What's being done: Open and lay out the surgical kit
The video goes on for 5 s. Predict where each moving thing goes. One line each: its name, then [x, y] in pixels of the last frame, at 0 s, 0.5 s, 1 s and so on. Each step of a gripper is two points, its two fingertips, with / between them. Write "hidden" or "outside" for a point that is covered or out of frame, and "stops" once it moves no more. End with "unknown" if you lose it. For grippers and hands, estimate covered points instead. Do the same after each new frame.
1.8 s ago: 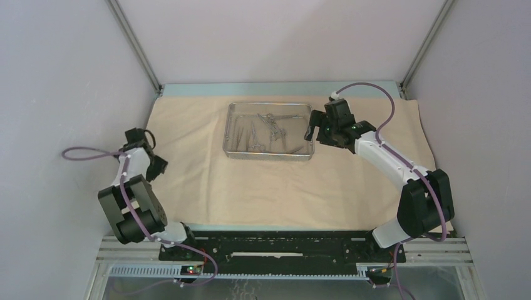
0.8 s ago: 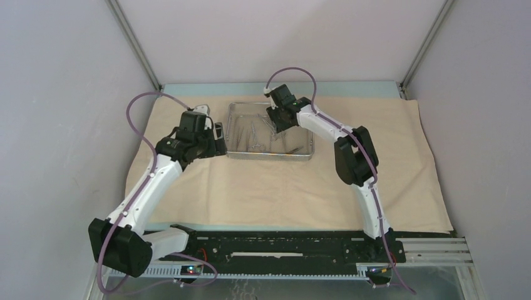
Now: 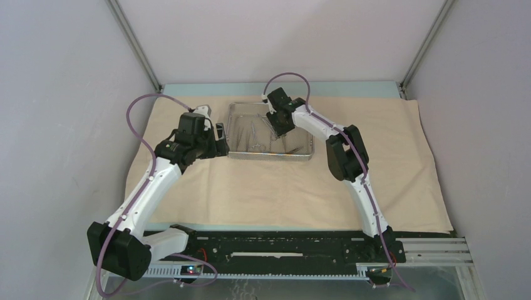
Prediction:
small steel scissors: [275, 127] [275, 127] [276, 126] [276, 127] [287, 128] [319, 124] [347, 128] [346, 134] [345, 138] stops
robot's right gripper: [279, 135]/[284, 132] [279, 136]/[281, 134] [280, 136]/[281, 136] [283, 135]/[284, 135] [280, 140]/[281, 139] [330, 129]/[331, 129] [345, 134]/[346, 134] [346, 143]/[347, 143] [343, 145]/[351, 144] [327, 133]/[343, 132] [285, 124]/[298, 120]

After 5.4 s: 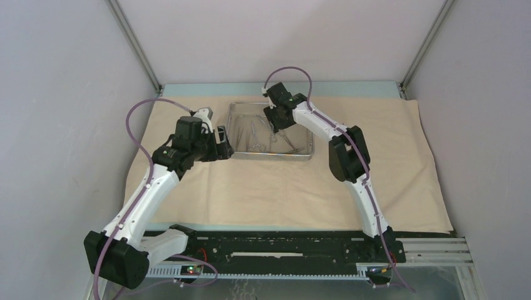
slim steel tweezers: [289, 142] [288, 139] [287, 136] [287, 134] [287, 133] [285, 135] [276, 138] [267, 141] stops
robot's right gripper: [275, 131]/[285, 127] [272, 138]/[281, 133] [272, 138]/[277, 135] [273, 138]/[276, 136] [272, 130]/[276, 128] [270, 135]/[273, 133] [266, 123]/[270, 121] [280, 121]/[284, 120] [265, 130]/[274, 123] [266, 135]/[275, 127] [268, 138]/[273, 133]

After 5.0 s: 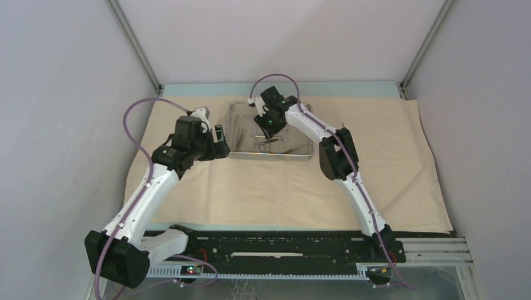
long ring-handled forceps: [272, 134] [273, 137] [274, 136] [289, 127] [304, 117] [327, 136] [336, 176] [329, 192] [325, 193] stops
robot's right gripper: [267, 138]/[273, 133] [269, 137]/[270, 136] [271, 132]/[273, 132] [274, 122]/[275, 121] [299, 112]/[300, 112] [325, 130]/[326, 129] [335, 170]/[337, 170] [327, 186]/[329, 186] [323, 189]/[325, 189] [320, 189]/[328, 189] [315, 175]/[332, 176]

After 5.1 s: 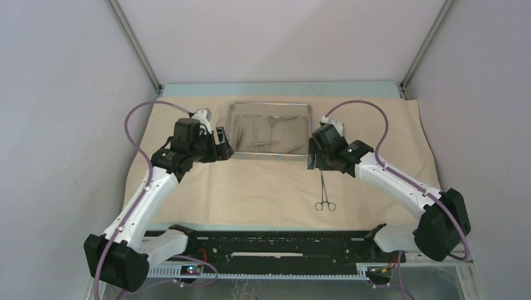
robot's right gripper: [310, 164]/[328, 165] [282, 134]/[298, 132] [266, 139]/[280, 133] [259, 145]/[270, 136] [261, 141]/[267, 136] [264, 138]/[265, 138] [265, 130]/[265, 130] [267, 126]/[268, 125] [260, 139]/[268, 132] [252, 143]/[260, 135] [258, 137]/[258, 137]

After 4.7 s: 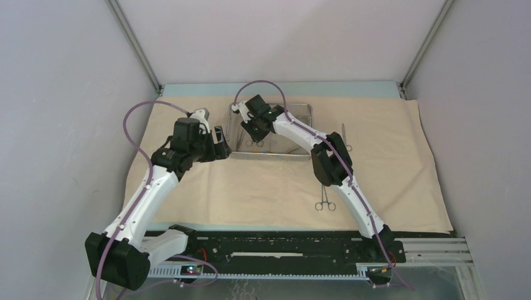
slim steel tweezers: [261, 142] [267, 143] [269, 123] [262, 125] [254, 128] [241, 130] [215, 132] [203, 136] [206, 145] [208, 147] [209, 148]
robot's left gripper: [211, 153]/[230, 150] [213, 152]/[231, 149] [224, 142]/[240, 137] [243, 143]/[257, 139] [253, 145]/[259, 143] [252, 143]/[252, 143] [211, 140]/[211, 140] [206, 142]/[206, 142] [206, 151]/[208, 151] [202, 151]/[207, 151] [200, 137]/[214, 135]
robot's right gripper: [255, 140]/[257, 137] [259, 135]/[259, 135] [261, 112]/[261, 112] [253, 122]/[253, 122] [248, 124]/[248, 124] [243, 124]/[254, 126] [260, 119]/[276, 122] [276, 122]/[293, 125] [280, 121]/[296, 124] stops

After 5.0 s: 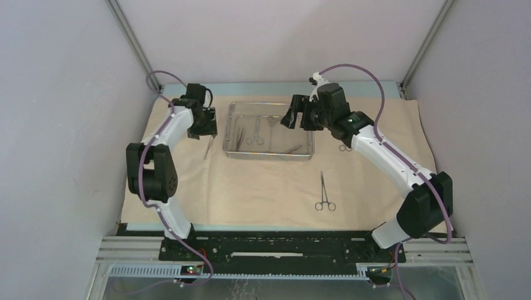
short ring-handled clamp: [256, 133] [256, 133] [256, 133] [256, 133] [256, 133] [259, 133] [265, 133] [267, 133] stops
robot's left gripper: [200, 138]/[213, 136] [212, 134]/[230, 131] [220, 149]/[237, 146] stops
robot's right gripper: [282, 122]/[300, 123] [271, 116]/[290, 116] [272, 118]/[287, 118] [256, 126]/[270, 126] [252, 132]/[263, 130] [255, 134]/[260, 132] [265, 132]/[266, 132] [272, 132]/[272, 132] [262, 123]/[268, 122] [265, 129]/[268, 129] [266, 130]/[266, 130]

